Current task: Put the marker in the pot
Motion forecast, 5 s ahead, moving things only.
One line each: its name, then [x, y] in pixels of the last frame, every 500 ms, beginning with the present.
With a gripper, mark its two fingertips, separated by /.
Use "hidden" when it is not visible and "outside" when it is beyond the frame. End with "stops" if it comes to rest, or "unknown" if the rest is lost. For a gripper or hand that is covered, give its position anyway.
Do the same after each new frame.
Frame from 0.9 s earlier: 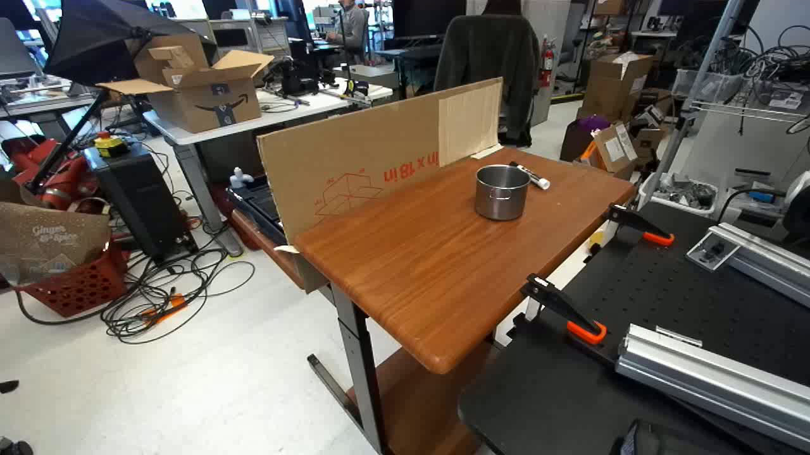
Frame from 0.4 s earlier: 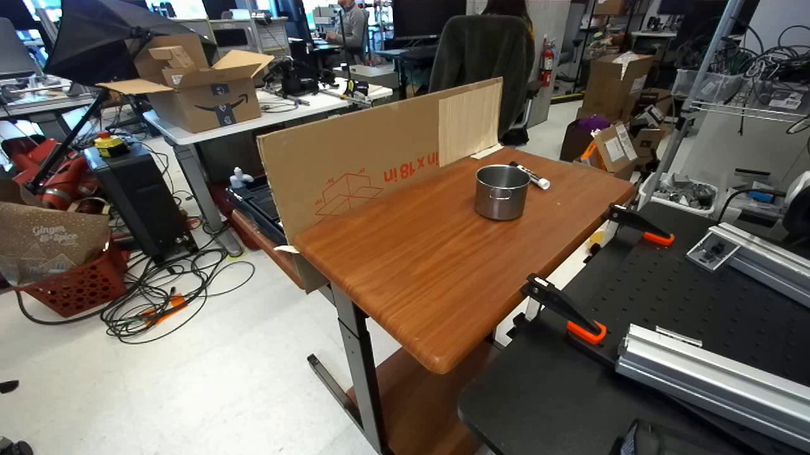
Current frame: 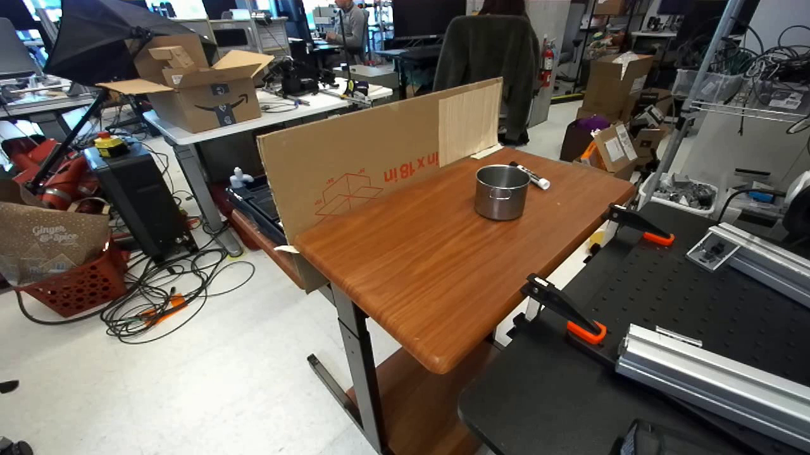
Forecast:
white marker with black cap: [530, 174] [530, 174] [530, 174] [530, 174] [530, 174] [530, 174] [530, 174] [530, 174] [528, 173] [524, 158] [517, 130]
gripper: [682, 11]/[677, 11] [650, 23]/[624, 20] [617, 49]/[578, 46] [594, 83]/[553, 81] [578, 119]/[540, 120] [564, 144]/[527, 147] [551, 160]/[514, 163] [542, 170]/[512, 173] [529, 174]/[520, 175] [520, 151]/[513, 151] [515, 112]/[507, 111]

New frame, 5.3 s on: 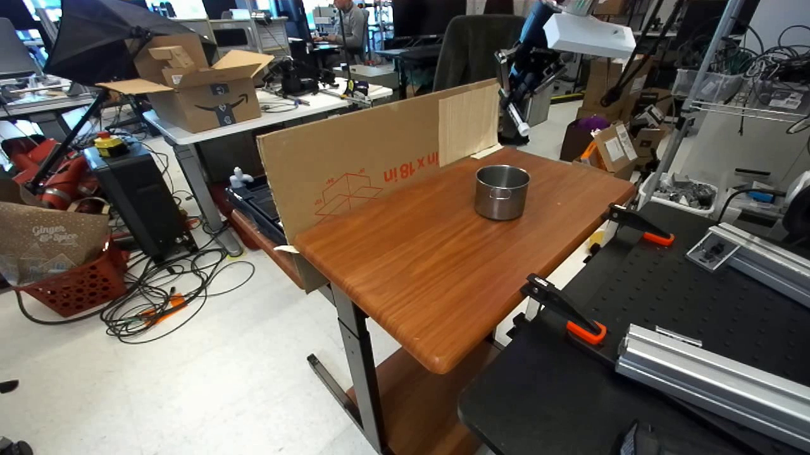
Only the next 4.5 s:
white marker with black cap: [514, 115] [509, 122] [505, 129] [507, 143] [508, 156] [506, 167] [500, 177] stops
gripper: [511, 108]/[503, 108] [510, 121]/[502, 121] [498, 110]/[490, 110] [498, 113]/[490, 113] [503, 146]/[495, 146] [502, 154]/[494, 155] [507, 160]/[494, 162] [520, 156]/[486, 162] [520, 149]/[481, 154] [514, 130]/[474, 132]

